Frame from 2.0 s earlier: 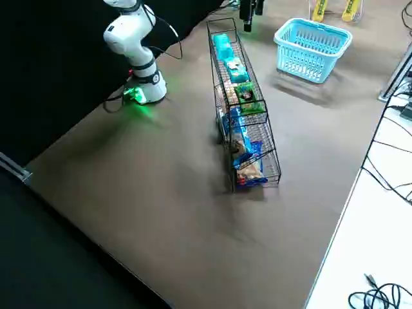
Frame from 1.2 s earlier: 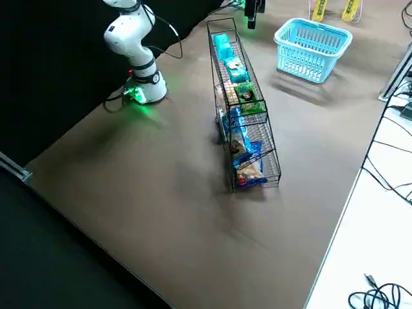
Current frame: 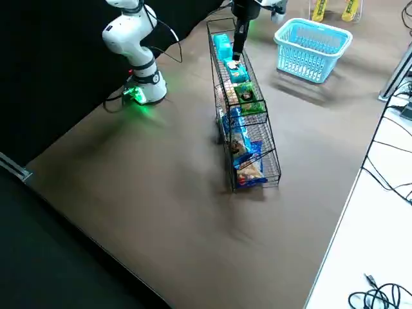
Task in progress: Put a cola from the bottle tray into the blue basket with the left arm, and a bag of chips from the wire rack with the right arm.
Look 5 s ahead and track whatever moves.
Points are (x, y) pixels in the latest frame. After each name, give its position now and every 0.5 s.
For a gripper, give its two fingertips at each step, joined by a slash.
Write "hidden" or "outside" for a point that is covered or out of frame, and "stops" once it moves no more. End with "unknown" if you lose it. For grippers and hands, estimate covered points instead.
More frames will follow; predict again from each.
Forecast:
teal chip bag: (236, 70) (236, 70) (236, 70) (235, 70) (234, 69) (235, 67) (236, 64) (243, 51) (250, 37) (261, 27) (274, 18)
black robot gripper: (236, 60)/(241, 45) (234, 64)/(239, 50) (233, 68)/(236, 55) (232, 67)/(235, 57) (231, 67)/(234, 59) (231, 64)/(234, 57) (231, 60)/(234, 53) (238, 47)/(240, 41) (246, 33)/(248, 27) (258, 24)/(259, 18) (272, 16)/(272, 10)

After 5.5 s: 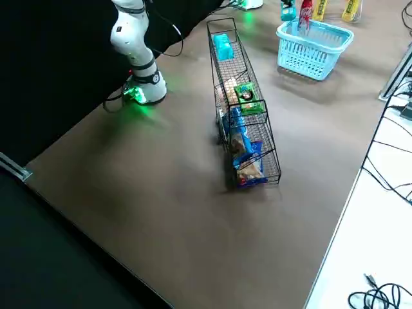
teal chip bag: (288, 9) (296, 18) (303, 28) (307, 32) (310, 35) (311, 38) (311, 49) (310, 56) stops
red cola bottle: (305, 17) (301, 27) (296, 37) stops
black robot gripper: (287, 7)/(286, 2) (296, 16)/(293, 11) (304, 25)/(299, 20) (307, 29)/(302, 24) (310, 32)/(305, 28) (311, 35)/(305, 31) (312, 36)/(305, 31) (304, 34)/(299, 27) (288, 27)/(287, 19) (271, 21)/(274, 11) (259, 21)/(265, 9)

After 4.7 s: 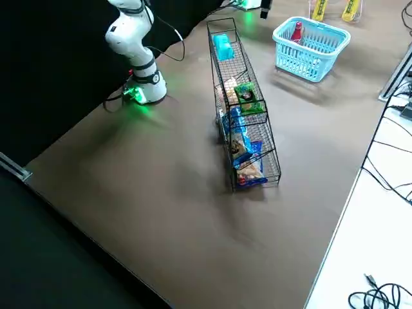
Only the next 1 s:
black robot gripper: (263, 18)/(268, 7) (255, 24)/(263, 10) (247, 30)/(257, 13)

